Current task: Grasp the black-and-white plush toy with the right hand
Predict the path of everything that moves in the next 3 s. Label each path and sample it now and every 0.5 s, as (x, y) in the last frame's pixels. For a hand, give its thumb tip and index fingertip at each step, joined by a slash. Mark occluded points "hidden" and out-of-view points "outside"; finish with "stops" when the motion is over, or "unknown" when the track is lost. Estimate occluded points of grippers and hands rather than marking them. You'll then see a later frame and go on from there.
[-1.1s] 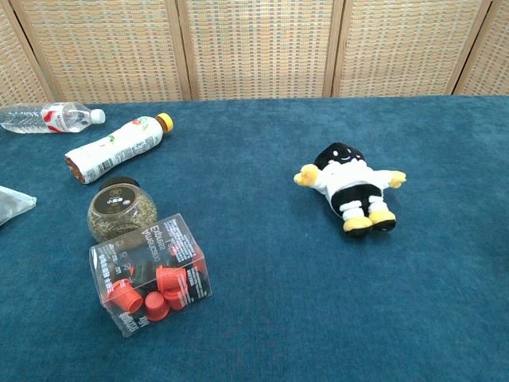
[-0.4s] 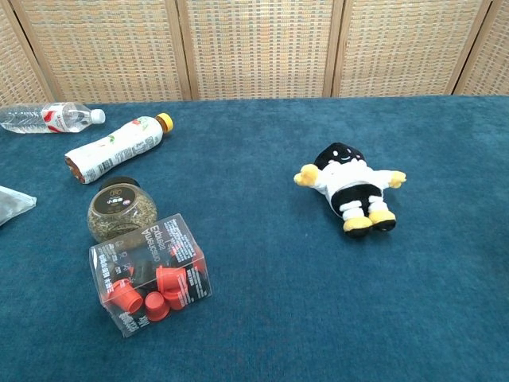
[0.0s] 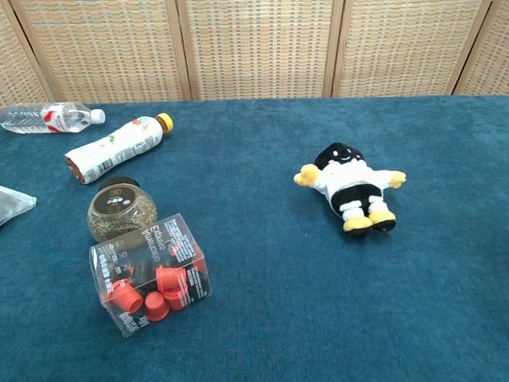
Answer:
right robot hand: outside (425, 162)/(394, 78) (318, 171)/(297, 110) (282, 178)/(271, 138) (303, 183)/(293, 149) (306, 187)/(298, 158) (313, 187)/(307, 163)

